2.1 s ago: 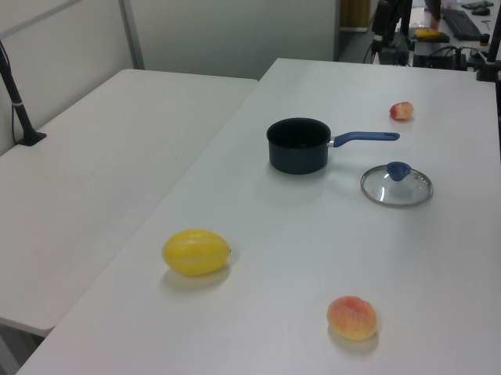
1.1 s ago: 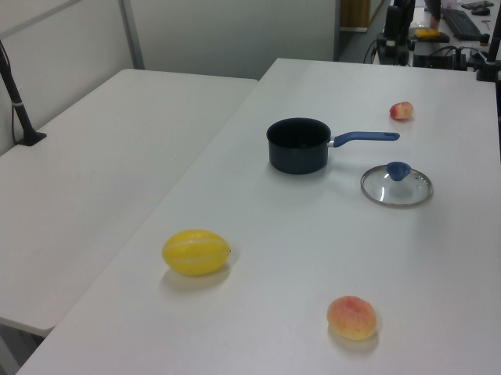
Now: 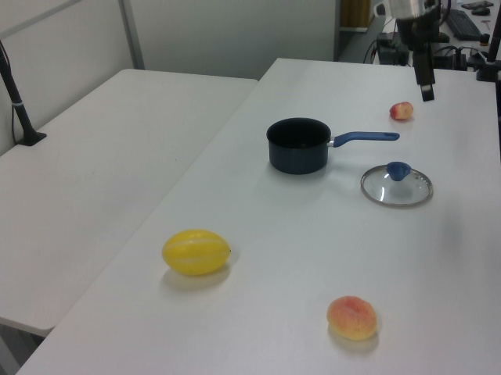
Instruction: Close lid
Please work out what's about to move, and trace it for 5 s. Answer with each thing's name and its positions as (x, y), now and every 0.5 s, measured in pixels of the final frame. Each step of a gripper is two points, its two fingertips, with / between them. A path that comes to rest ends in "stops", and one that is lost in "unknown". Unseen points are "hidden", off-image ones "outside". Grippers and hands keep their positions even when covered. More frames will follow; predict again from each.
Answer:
glass lid with blue knob: (397, 184) (397, 184) (397, 184) (397, 184) (397, 184) (397, 184) (397, 185) (398, 187) (402, 188) (401, 170) (379, 134)
gripper: (431, 85)/(430, 100) (430, 112)/(431, 131) (415, 139)/(411, 162) (406, 138)/(398, 159) (406, 142)/(398, 163) (401, 154)/(394, 175) (400, 162)/(394, 181) (400, 168)/(395, 182) (405, 170)/(401, 185) (403, 151)/(400, 166) (383, 117)/(378, 129)

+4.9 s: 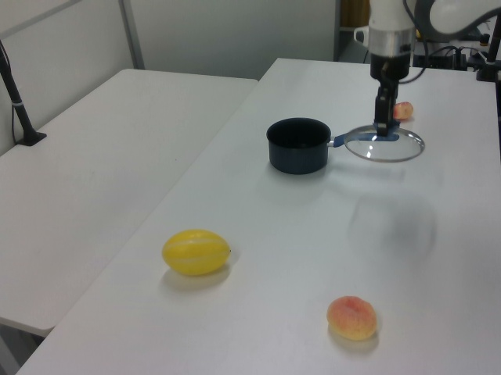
glass lid with blue knob: (384, 142) (362, 110) (337, 104) (324, 111) (313, 118) (303, 123) (300, 127) stops
gripper: (388, 123)/(384, 136) (368, 91)/(361, 102) (344, 88)/(334, 97) (330, 93)/(319, 103) (321, 102)/(310, 111) (311, 109)/(300, 118) (309, 112)/(298, 121) (307, 114)/(296, 123) (306, 114)/(295, 124) (305, 115)/(293, 125) (307, 111)/(291, 125)

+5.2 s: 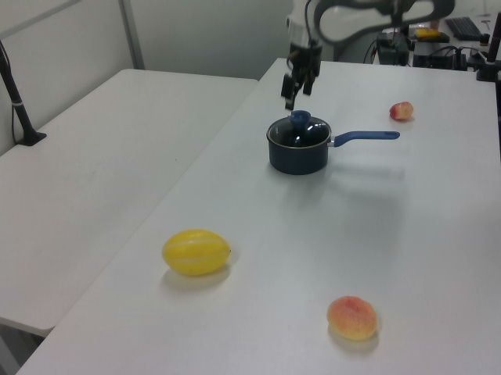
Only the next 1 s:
gripper: (307, 98)/(291, 112) (348, 61)/(332, 74) (397, 39)/(382, 50)

